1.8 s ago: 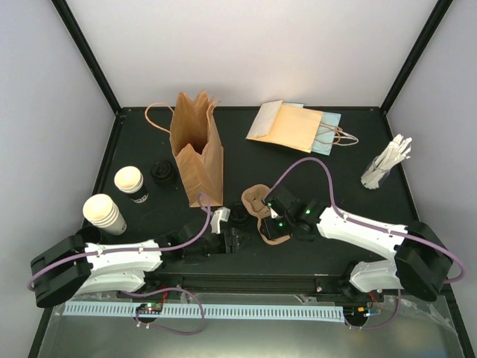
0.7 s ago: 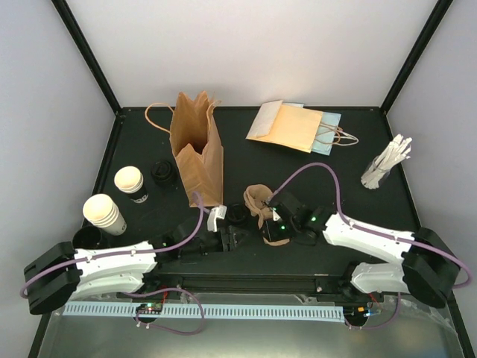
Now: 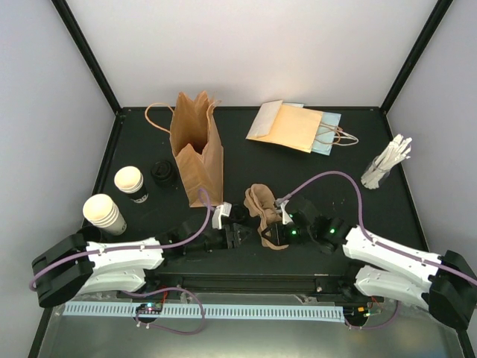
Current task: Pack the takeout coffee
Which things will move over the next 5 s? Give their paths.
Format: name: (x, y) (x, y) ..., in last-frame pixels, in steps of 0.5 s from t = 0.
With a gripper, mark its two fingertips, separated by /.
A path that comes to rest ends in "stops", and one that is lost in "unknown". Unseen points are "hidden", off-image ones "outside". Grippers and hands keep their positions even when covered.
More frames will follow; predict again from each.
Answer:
left gripper: (253, 230)/(251, 234) (246, 212)/(247, 217) (242, 201)/(244, 206) (242, 199)/(245, 203) (243, 202)/(245, 205) stops
right gripper: (262, 231)/(265, 237) (263, 233)/(266, 238) (264, 234)/(267, 240) (264, 235)/(267, 241) (265, 237)/(268, 242) (266, 237)/(269, 242) (261, 230)/(265, 236) (254, 222)/(260, 230) (252, 218)/(258, 226) (258, 214)/(263, 221) (277, 209)/(281, 218)

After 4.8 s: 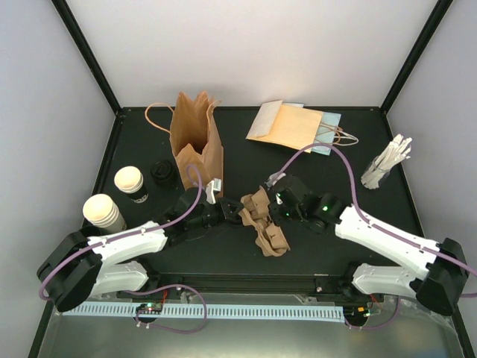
brown pulp cup carrier: (268, 220) (268, 225) (272, 225) (272, 225) (273, 224) (282, 218) (298, 211) (312, 207) (312, 211) (289, 217) (260, 239)
brown pulp cup carrier: (263, 225) (266, 225) (271, 226) (271, 226) (270, 225) (272, 223) (278, 222) (284, 222) (285, 226) (274, 233) (274, 233)
open brown paper bag: (198, 149) (198, 149) (198, 149) (198, 149) (198, 149) (198, 149) (200, 148) (205, 145) (210, 145) stops
left gripper: (243, 204)/(244, 207) (246, 205)/(247, 208) (251, 204)/(252, 207) (251, 204)/(252, 207) (252, 204)/(252, 207) (254, 203)/(254, 206) (261, 201)/(261, 204) (270, 199)/(271, 202) (273, 201)/(274, 205) (253, 208)/(252, 213) (223, 217)/(223, 225)
right gripper: (268, 210)/(272, 217) (286, 209)/(290, 220) (267, 212)/(274, 225) (254, 214)/(261, 225) (257, 215)/(263, 223) (271, 212)/(275, 218) (289, 207)/(292, 213) (303, 204)/(306, 210) (303, 207)/(306, 213) (285, 215)/(288, 220) (254, 237)/(257, 243)

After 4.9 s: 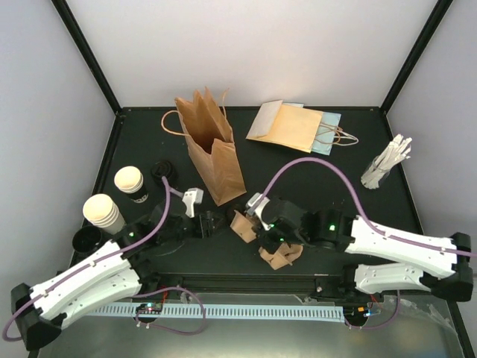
brown pulp cup carrier: (262, 239) (243, 240) (214, 252) stops
brown pulp cup carrier: (274, 233) (274, 233) (274, 233) (274, 233) (274, 233) (277, 231) (297, 222) (314, 216) (318, 214) stops
left gripper: (226, 217)/(226, 225) (205, 216)/(204, 225) (204, 216)/(203, 225) (206, 219)/(203, 229) (209, 222)/(203, 233) (209, 223)/(203, 234) (209, 224)/(203, 235) (209, 224)/(203, 236) (209, 225)/(203, 236) (220, 236)/(214, 248) (230, 250)/(222, 260)
right gripper: (258, 236)/(261, 242) (228, 238)/(233, 244) (220, 238)/(230, 250) (234, 240)/(245, 252) (248, 242)/(259, 254) (253, 237)/(263, 248) (272, 222)/(279, 232) (301, 205)/(308, 214) (296, 197)/(299, 211) (280, 200)/(286, 216) (277, 201)/(285, 218)

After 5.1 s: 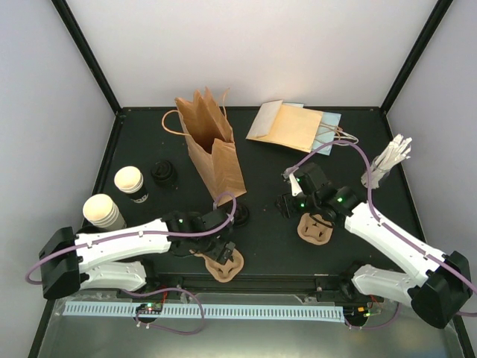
brown pulp cup carrier: (213, 252) (213, 252) (216, 253) (219, 252) (221, 252) (222, 253) (221, 251) (221, 244) (219, 222) (208, 186) (199, 154)
left gripper: (233, 254)/(223, 263) (228, 257)/(218, 267) (225, 257)/(216, 264) (227, 257)/(219, 265) (230, 257)/(222, 265) (229, 257)/(223, 264) (226, 254)/(221, 261) (225, 247)/(220, 254) (222, 226)/(218, 232) (210, 190)/(208, 195) (198, 159)/(196, 164)
right gripper: (277, 201)/(285, 218) (277, 201)/(285, 218) (276, 201)/(285, 218) (276, 201)/(285, 218) (276, 201)/(285, 218) (276, 201)/(285, 218) (276, 201)/(285, 218) (276, 201)/(285, 218) (274, 200)/(283, 216) (265, 188)/(274, 204) (248, 160)/(254, 175)

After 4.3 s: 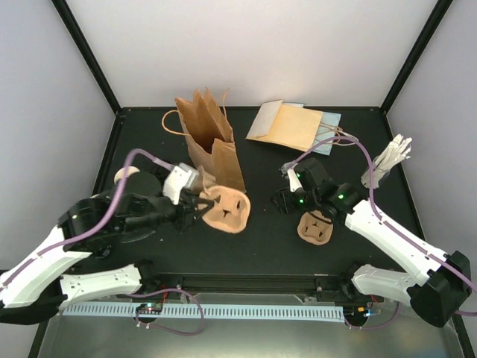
brown pulp cup carrier: (211, 197) (202, 165) (193, 132) (187, 121) (189, 123) (187, 125) (185, 127) (183, 130) (184, 132) (186, 135) (186, 136)
open brown paper bag: (211, 148) (211, 148) (211, 148) (211, 148) (214, 149) (215, 151) (215, 151) (217, 153) (229, 161) (242, 169) (238, 178)
left gripper: (215, 201)/(212, 206) (202, 169)/(200, 175) (190, 138)/(188, 144) (182, 128)/(180, 133) (184, 130)/(182, 135) (182, 132)/(180, 137) (181, 134)/(178, 139) (178, 138)/(176, 143) (179, 140)/(177, 145) (179, 142)/(177, 147) (180, 143)/(177, 149)
right gripper: (271, 197)/(280, 213) (254, 169)/(261, 185) (237, 141)/(241, 157) (227, 131)/(230, 146) (240, 138)/(243, 153) (250, 139)/(255, 156) (234, 135)/(239, 151) (233, 138)/(239, 153) (250, 152)/(254, 163) (266, 165)/(269, 173) (262, 176)/(266, 183)

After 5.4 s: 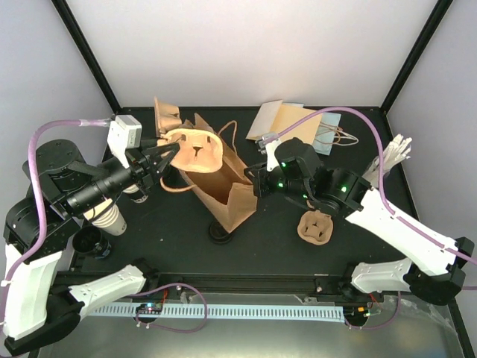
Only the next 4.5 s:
brown pulp cup carrier: (186, 137) (194, 143) (213, 151) (224, 155) (234, 156) (235, 170) (230, 178) (230, 183) (233, 188) (233, 189)
open brown paper bag: (217, 175) (251, 168) (247, 184) (249, 183) (245, 181) (242, 177) (240, 177) (242, 180) (245, 184) (245, 185)
left gripper: (180, 145)/(177, 151) (186, 151)/(183, 157) (205, 155)/(202, 161) (218, 158)/(215, 163) (228, 158)/(225, 163) (229, 172)/(226, 177) (226, 180)/(222, 184) (228, 184)/(224, 189) (232, 187)/(228, 192) (233, 188)/(229, 193)
right gripper: (245, 172)/(250, 178) (270, 172)/(273, 179) (265, 182)/(269, 189) (265, 183)/(269, 190) (265, 178)/(269, 185) (266, 178)/(270, 184) (267, 178)/(270, 184) (264, 178)/(268, 185) (260, 178)/(265, 186) (252, 175)/(260, 187)

